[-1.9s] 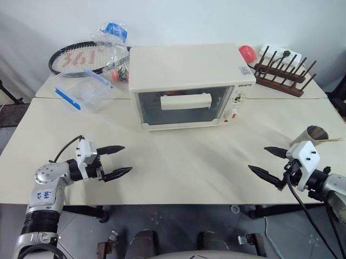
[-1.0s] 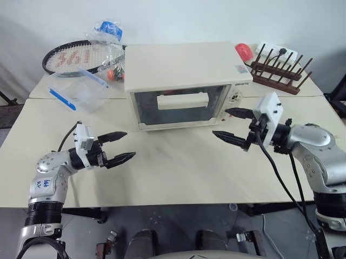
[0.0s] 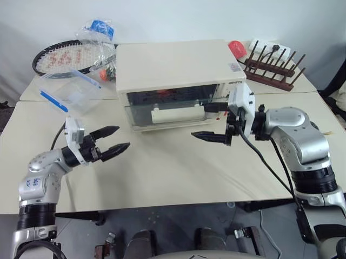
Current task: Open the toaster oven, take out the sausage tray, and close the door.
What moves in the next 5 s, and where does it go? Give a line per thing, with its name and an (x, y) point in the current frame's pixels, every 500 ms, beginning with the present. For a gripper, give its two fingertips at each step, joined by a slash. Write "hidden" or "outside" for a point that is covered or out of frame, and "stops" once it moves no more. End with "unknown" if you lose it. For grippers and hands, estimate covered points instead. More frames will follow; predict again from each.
white toaster oven: (178, 84) (177, 84) (184, 86) (190, 88) (191, 87) (193, 88) (194, 88) (193, 88) (187, 88) (183, 88) (182, 89)
glass oven door with white handle: (175, 113) (175, 119) (181, 127) (188, 134) (190, 139) (192, 143) (195, 148) (191, 152) (187, 154) (183, 155) (183, 155)
metal baking tray: (173, 96) (172, 96) (176, 98) (180, 101) (181, 102) (182, 102) (183, 103) (182, 103) (177, 103) (173, 103) (172, 103)
red sausage 3: (167, 90) (167, 90) (171, 93) (176, 97) (178, 97) (179, 97) (180, 97) (180, 97) (174, 97) (170, 97) (170, 97)
left gripper: (120, 127)/(130, 144) (105, 117)/(108, 121) (123, 120)/(124, 123) (140, 123)/(141, 125) (145, 128)/(145, 130) (155, 138)/(156, 140) (163, 146)/(163, 148) (164, 154)/(164, 156) (158, 146)/(159, 149) (144, 142)/(145, 144) (140, 141)/(141, 143)
right gripper: (202, 107)/(191, 134) (201, 114)/(191, 143) (209, 123)/(198, 152) (217, 132)/(205, 161) (221, 146)/(207, 173) (222, 154)/(212, 179) (233, 161)/(224, 186) (244, 137)/(233, 166) (211, 118)/(199, 137) (180, 109)/(175, 119) (177, 106)/(175, 112)

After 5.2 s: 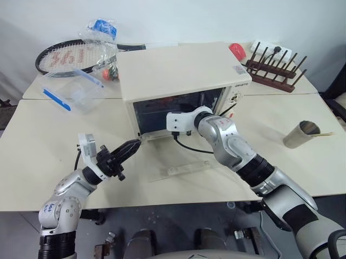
white toaster oven: (182, 89) (182, 89) (184, 88) (188, 88) (189, 88) (187, 89) (187, 89) (188, 89) (188, 89) (189, 89) (191, 88)
glass oven door with white handle: (183, 155) (183, 155) (185, 154) (188, 154) (189, 155) (188, 155) (188, 155) (188, 155) (189, 154) stops
metal baking tray: (172, 103) (173, 104) (177, 113) (184, 122) (188, 132) (190, 145) (192, 143) (192, 144) (193, 142) (188, 148) (159, 158)
red sausage 1: hidden hidden (160, 103) (164, 110) (166, 119) (165, 132) (166, 130) (167, 131) (169, 128) (165, 132) (136, 141)
red sausage 2: hidden hidden (163, 108) (167, 115) (170, 125) (170, 138) (171, 136) (172, 137) (173, 133) (169, 138) (141, 147)
red sausage 3: (170, 98) (172, 98) (179, 107) (187, 116) (190, 125) (190, 137) (191, 134) (192, 136) (195, 134) (191, 141) (170, 159)
left gripper: (140, 140)/(141, 142) (128, 131)/(138, 141) (123, 129)/(132, 137) (124, 128)/(132, 134) (129, 135)/(136, 140) (139, 150)/(143, 152) (156, 149)/(160, 151) (165, 148)/(164, 151) (167, 152)/(166, 155) (162, 156)/(161, 159) (133, 165)/(132, 168)
right gripper: (178, 105)/(177, 110) (182, 108)/(182, 111) (188, 121)/(188, 124) (197, 132)/(197, 135) (202, 142)/(202, 144) (204, 153)/(204, 156) (206, 152)/(206, 154) (206, 153)/(206, 156) (204, 152)/(204, 159) (204, 155)/(203, 179) (236, 156)/(236, 189)

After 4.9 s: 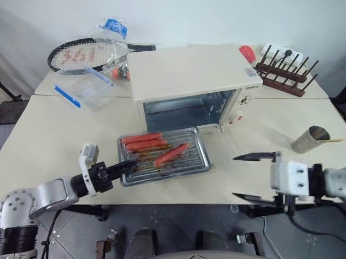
white toaster oven: (192, 89) (189, 88) (189, 88) (187, 88) (186, 88) (186, 88) (184, 89) (183, 89) stops
glass oven door with white handle: (191, 153) (189, 153) (189, 153) (188, 153) (188, 153) (189, 153) (187, 154) (188, 153) (183, 124) (181, 113) (180, 112)
metal baking tray: (164, 156) (138, 168) (122, 176) (108, 189) (91, 185) (78, 180) (81, 177) (83, 176) (85, 173) (108, 173) (138, 171)
red sausage 1: (142, 138) (114, 153) (96, 166) (79, 180) (64, 178) (50, 174) (54, 171) (57, 169) (59, 167) (84, 163) (115, 157)
red sausage 2: (146, 145) (121, 159) (103, 170) (88, 184) (72, 182) (59, 177) (62, 174) (65, 173) (68, 170) (91, 168) (120, 163)
red sausage 3: (171, 155) (164, 175) (149, 168) (137, 174) (123, 170) (110, 165) (111, 163) (113, 162) (115, 161) (136, 166) (164, 173)
left gripper: (137, 161)/(136, 165) (115, 180)/(115, 183) (102, 193)/(103, 195) (89, 207)/(91, 210) (76, 204)/(78, 206) (63, 199)/(65, 201) (66, 194)/(68, 196) (68, 193)/(70, 195) (71, 190)/(73, 192) (90, 187)/(91, 189) (116, 181)/(116, 183)
right gripper: (233, 159)/(232, 193) (250, 147)/(249, 175) (243, 148)/(242, 173) (237, 146)/(236, 170) (235, 145)/(234, 160) (232, 143)/(232, 148) (236, 143)/(236, 145) (227, 152)/(227, 154) (222, 125)/(222, 127) (223, 116)/(223, 118) (228, 129)/(228, 131)

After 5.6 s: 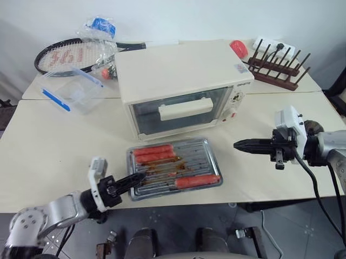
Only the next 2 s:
white toaster oven: (181, 87) (195, 89) (201, 90) (195, 89) (189, 88)
glass oven door with white handle: (180, 112) (193, 112) (198, 113) (193, 112) (187, 111)
metal baking tray: (174, 169) (193, 162) (198, 168) (195, 169) (191, 170)
red sausage 1: (153, 149) (175, 144) (183, 149) (181, 151) (176, 152)
red sausage 2: (155, 157) (176, 150) (183, 155) (181, 156) (177, 158)
red sausage 3: (197, 181) (212, 172) (215, 177) (214, 176) (210, 176)
left gripper: (146, 174)/(145, 176) (167, 164)/(165, 167) (176, 161)/(173, 165) (162, 155)/(163, 161) (138, 152)/(145, 160)
right gripper: (234, 144)/(234, 146) (240, 149)/(240, 151) (244, 152)/(244, 154) (248, 154)/(247, 161) (252, 155)/(251, 169)

